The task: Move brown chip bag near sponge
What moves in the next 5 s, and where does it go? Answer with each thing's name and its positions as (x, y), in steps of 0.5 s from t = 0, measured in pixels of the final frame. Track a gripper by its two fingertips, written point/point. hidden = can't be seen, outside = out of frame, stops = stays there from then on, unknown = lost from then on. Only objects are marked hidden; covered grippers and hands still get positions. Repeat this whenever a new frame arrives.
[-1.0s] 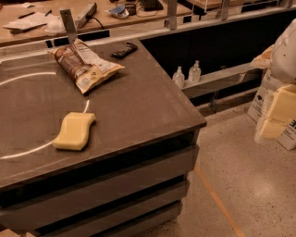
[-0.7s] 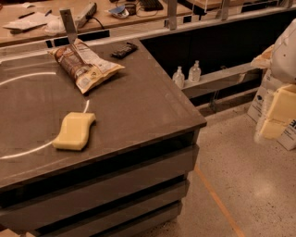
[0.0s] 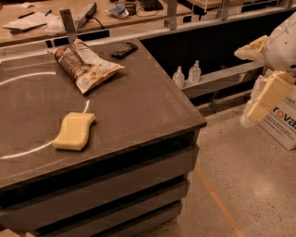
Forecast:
robot gripper: (235, 54)/(244, 123) (210, 47)/(216, 109) (190, 47)/(186, 103) (178, 48)/(169, 98) (169, 49)/(159, 98) (150, 46)/(140, 93) (134, 42)/(124, 86) (121, 42)/(112, 83) (110, 46)/(101, 81) (106, 52)/(99, 78) (102, 57)/(97, 74)

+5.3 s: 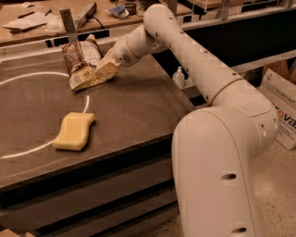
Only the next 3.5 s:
brown chip bag: (86, 64) (83, 72) (80, 80) (81, 87) (82, 91) (83, 94) stops
yellow sponge: (74, 131) (74, 131) (74, 131) (74, 135) (74, 137) stops
robot gripper: (100, 61)/(96, 72) (98, 66)/(95, 74) (95, 71)/(93, 76) (95, 78)/(93, 84) (95, 82)/(95, 90) (102, 77)/(103, 93) (126, 59)/(121, 88) (151, 41)/(139, 84)

